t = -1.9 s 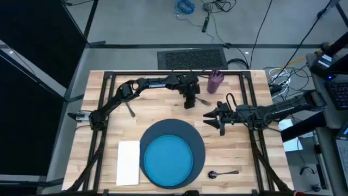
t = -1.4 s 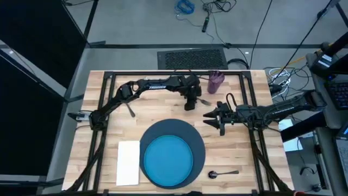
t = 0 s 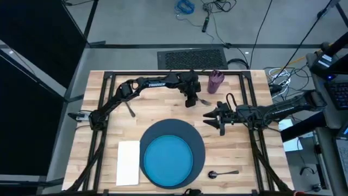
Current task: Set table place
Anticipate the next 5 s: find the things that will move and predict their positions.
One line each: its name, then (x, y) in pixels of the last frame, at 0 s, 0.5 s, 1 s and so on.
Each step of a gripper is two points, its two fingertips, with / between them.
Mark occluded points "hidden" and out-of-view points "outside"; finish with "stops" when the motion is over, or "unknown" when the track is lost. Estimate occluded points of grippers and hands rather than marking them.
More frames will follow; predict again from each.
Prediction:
metal fork: (195, 97) (195, 97) (195, 97) (195, 97) (195, 98) (193, 100) (192, 103) (189, 107) (186, 112) stops
left gripper: (190, 97)/(191, 91) (190, 98)/(192, 91) (189, 98)/(191, 90) (183, 94)/(186, 86) (174, 93)/(177, 84) (173, 95)/(177, 87) (172, 97)/(176, 89) (172, 99)/(176, 90) (173, 102)/(177, 94) (179, 109)/(184, 102) (181, 114)/(186, 107)
right gripper: (203, 115)/(203, 121) (203, 115)/(203, 121) (203, 115)/(203, 121) (204, 114)/(204, 119) (203, 110)/(205, 114) (200, 109)/(201, 113) (196, 107)/(198, 111) (193, 109)/(195, 111) (192, 115)/(192, 118) (196, 115)/(194, 120) (197, 118)/(196, 123)

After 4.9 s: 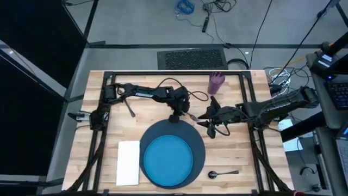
metal fork: (186, 112) (186, 112) (186, 112) (185, 112) (185, 111) (173, 110) (158, 112) hidden hidden hidden hidden
left gripper: (181, 114)/(185, 107) (182, 113)/(186, 107) (182, 113)/(185, 108) (182, 112)/(184, 109) (181, 111)/(182, 109) (171, 111)/(171, 109) (154, 120)/(153, 118) (143, 138)/(141, 137) (132, 156)/(130, 156) (126, 161)/(124, 161) (128, 163)/(126, 163)
right gripper: (197, 118)/(196, 123) (197, 118)/(196, 123) (197, 118)/(196, 123) (197, 118)/(196, 123) (198, 118)/(196, 123) (202, 119)/(201, 124) (210, 124)/(210, 130) (214, 134)/(214, 140) (219, 144)/(219, 150) stops

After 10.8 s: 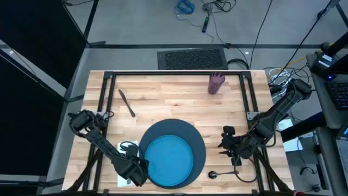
left gripper: (130, 165)/(128, 165) (130, 165)/(128, 165) (130, 165)/(128, 165) (130, 164)/(127, 164) (131, 165)/(126, 165) (133, 166)/(125, 166) (133, 164)/(125, 165) (133, 159)/(125, 160) (143, 138)/(136, 141) (145, 107)/(139, 106) (134, 96)/(127, 96)
right gripper: (217, 147)/(218, 153) (217, 147)/(218, 153) (217, 147)/(218, 153) (217, 147)/(218, 153) (217, 147)/(218, 153) (217, 147)/(218, 153) (217, 147)/(218, 153) (217, 147)/(218, 153) (209, 136)/(210, 143) (193, 124)/(192, 131) (173, 121)/(173, 127)

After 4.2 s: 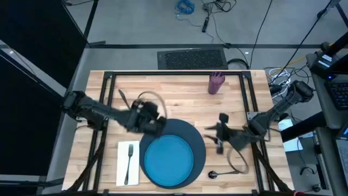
metal table knife: (127, 103) (127, 103) (127, 103) (127, 103) (134, 104) (142, 105) (149, 106) (155, 106) (156, 106) stops
left gripper: (150, 126)/(143, 129) (142, 95)/(136, 91) (129, 97)/(121, 99) (128, 99)/(121, 101) (135, 100)/(130, 102) (143, 102)/(139, 102) (147, 103)/(144, 102) (137, 102)/(130, 98) (130, 103)/(123, 98) stops
right gripper: (204, 128)/(204, 136) (185, 121)/(184, 127) (165, 121)/(165, 126) (158, 117)/(159, 122) (160, 115)/(160, 120) (161, 114)/(162, 119) (163, 112)/(163, 117) (164, 107)/(164, 112) (157, 103)/(161, 107) (156, 103)/(160, 106) (159, 103)/(162, 105)

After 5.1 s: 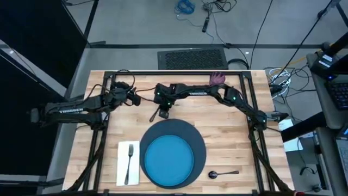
metal table knife: (159, 107) (159, 107) (160, 107) (161, 107) (165, 109) (165, 109) (165, 109) (165, 109) (165, 109) (165, 109) (167, 112)
right gripper: (160, 103)/(162, 105) (160, 102)/(164, 104) (161, 102)/(164, 104) (162, 103)/(165, 105) (167, 105)/(170, 107) (168, 103)/(173, 107) (168, 104)/(172, 107) (167, 105)/(170, 108) (167, 105)/(170, 108) (168, 106)/(170, 108) (168, 111)/(169, 113)

